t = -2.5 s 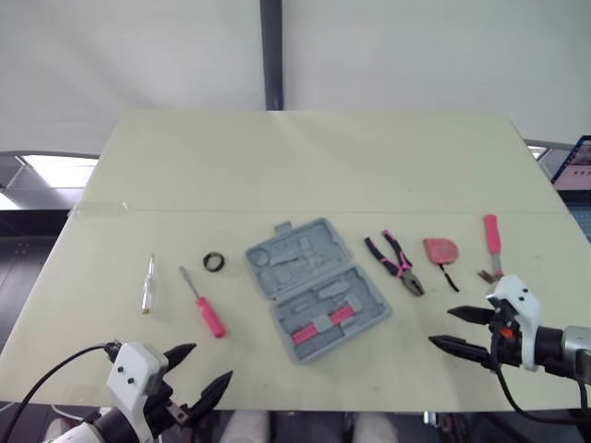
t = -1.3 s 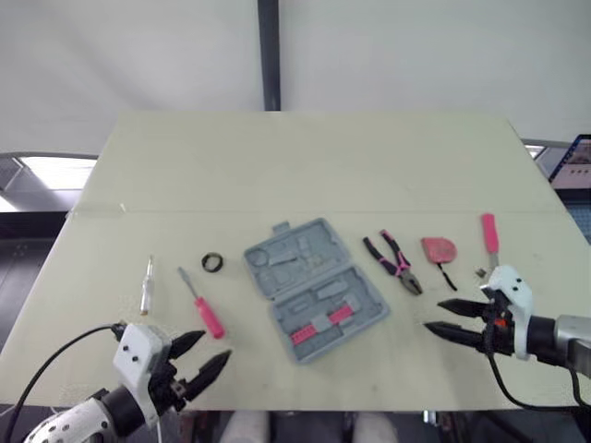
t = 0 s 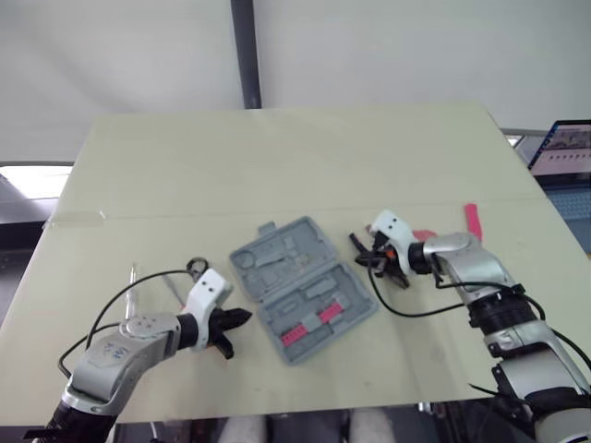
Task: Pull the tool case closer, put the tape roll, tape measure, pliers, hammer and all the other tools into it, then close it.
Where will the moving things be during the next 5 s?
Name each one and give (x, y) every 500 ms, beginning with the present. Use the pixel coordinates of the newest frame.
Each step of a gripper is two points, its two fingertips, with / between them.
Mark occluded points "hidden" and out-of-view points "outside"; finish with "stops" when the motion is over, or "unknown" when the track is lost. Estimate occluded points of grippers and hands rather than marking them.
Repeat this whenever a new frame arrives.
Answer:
grey tool case: (303, 289) (305, 290) (307, 292) (318, 316) (326, 349) (327, 357) stops
left gripper: (248, 312)/(253, 314) (254, 306)/(259, 308) (260, 300)/(264, 302) (264, 317)/(268, 319) (270, 342)/(275, 345) (272, 344)/(276, 347) (272, 348)/(276, 351) (250, 353)/(260, 362) (216, 356)/(234, 378) (181, 359)/(209, 395) (173, 335)/(192, 376)
right gripper: (358, 257)/(355, 260) (353, 259)/(349, 262) (348, 261)/(344, 264) (359, 293)/(355, 296) (373, 331)/(368, 334) (379, 346)/(374, 349) (381, 349)/(376, 352) (391, 341)/(385, 352) (410, 324)/(401, 350) (428, 307)/(416, 348) (423, 300)/(409, 348)

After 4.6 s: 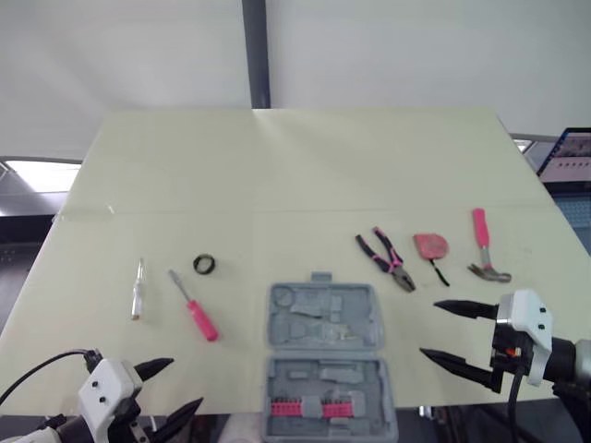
black tape roll: (204, 264) (205, 263) (202, 264) (199, 264) (199, 264) (200, 265) (202, 268) (205, 272) (225, 284) (254, 289) (272, 291)
left gripper: (175, 360)/(204, 398) (172, 329)/(189, 371) (188, 279)/(202, 311) (209, 263)/(219, 286) (209, 264)/(214, 291) (210, 268)/(218, 292) (210, 271)/(216, 287) (209, 274)/(212, 282) (226, 289)/(231, 296) (254, 295)/(258, 302) (271, 296)/(274, 303)
right gripper: (432, 304)/(419, 348) (421, 299)/(406, 348) (417, 289)/(403, 335) (422, 289)/(408, 333) (429, 294)/(415, 338) (432, 292)/(417, 337) (434, 292)/(419, 336) (438, 292)/(421, 335) (442, 303)/(424, 347) (446, 311)/(426, 354) (448, 314)/(427, 357)

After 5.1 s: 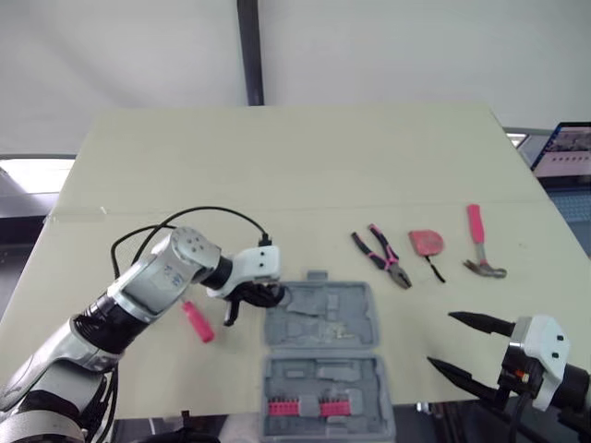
left gripper: (274, 296)/(277, 303) (274, 296)/(276, 303) (276, 297)/(278, 303) (280, 296)/(278, 311) (280, 284)/(282, 306) (285, 288)/(287, 300) (289, 296)/(288, 300) (287, 286)/(288, 293) (270, 276)/(278, 290) (207, 341)/(229, 372) (195, 345)/(223, 383)

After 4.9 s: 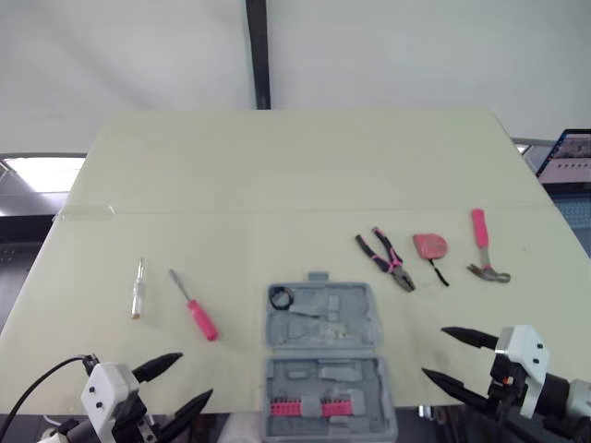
pink tape measure: (429, 246) (427, 245) (425, 244) (424, 244) (423, 244) (423, 249) (427, 270) (430, 317) (426, 345) stops
left gripper: (184, 353)/(213, 389) (238, 314)/(260, 363) (251, 303)/(274, 353) (252, 296)/(277, 343) (251, 301)/(277, 348) (251, 305)/(277, 353) (253, 310)/(277, 358) (251, 319)/(270, 370) (248, 328)/(264, 384) stops
right gripper: (440, 329)/(421, 368) (464, 296)/(432, 319) (458, 274)/(425, 286) (444, 258)/(419, 264) (438, 259)/(421, 263) (434, 265)/(424, 267) (435, 287)/(428, 289) (437, 337)/(429, 340) (432, 365)/(424, 367) (436, 368)/(408, 376) (476, 353)/(447, 374)

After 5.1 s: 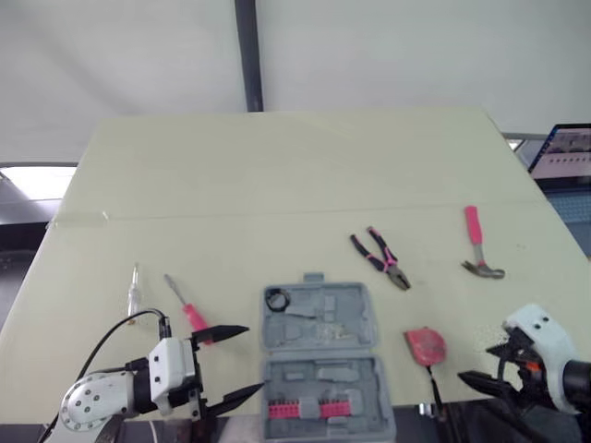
pink tape measure: (426, 346) (426, 346) (426, 346) (426, 346) (415, 321) (403, 295) (373, 292) (352, 297) (346, 297) stops
left gripper: (250, 329)/(265, 383) (252, 330)/(266, 387) (251, 332)/(264, 391) (251, 335)/(265, 394) (244, 330)/(260, 386) (237, 325)/(254, 378) (233, 324)/(251, 375) (234, 325)/(252, 376) (236, 327)/(255, 378) stops
right gripper: (486, 350)/(457, 374) (455, 310)/(456, 356) (425, 322)/(437, 368) (420, 322)/(429, 365) (413, 302)/(419, 340) (406, 283)/(408, 314) (377, 281)/(376, 309) (357, 285)/(355, 313) (352, 285)/(349, 313) stops

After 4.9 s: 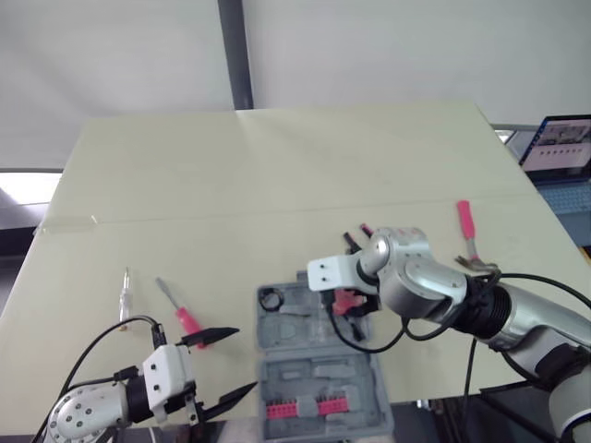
left gripper: (240, 330)/(258, 381) (242, 327)/(260, 378) (242, 323)/(260, 375) (237, 320)/(257, 372) (237, 320)/(256, 371) (237, 319)/(257, 371) (237, 320)/(257, 372) (236, 317)/(256, 367) (231, 318)/(252, 366) (209, 339)/(235, 382) (192, 356)/(221, 394)
right gripper: (349, 282)/(345, 315) (354, 279)/(355, 299) (351, 279)/(350, 295) (350, 284)/(348, 300) (348, 287)/(345, 303) (346, 289)/(344, 305) (345, 292)/(344, 307) (345, 292)/(344, 308) (355, 298)/(352, 316) (405, 327)/(394, 355) (444, 350)/(428, 386)

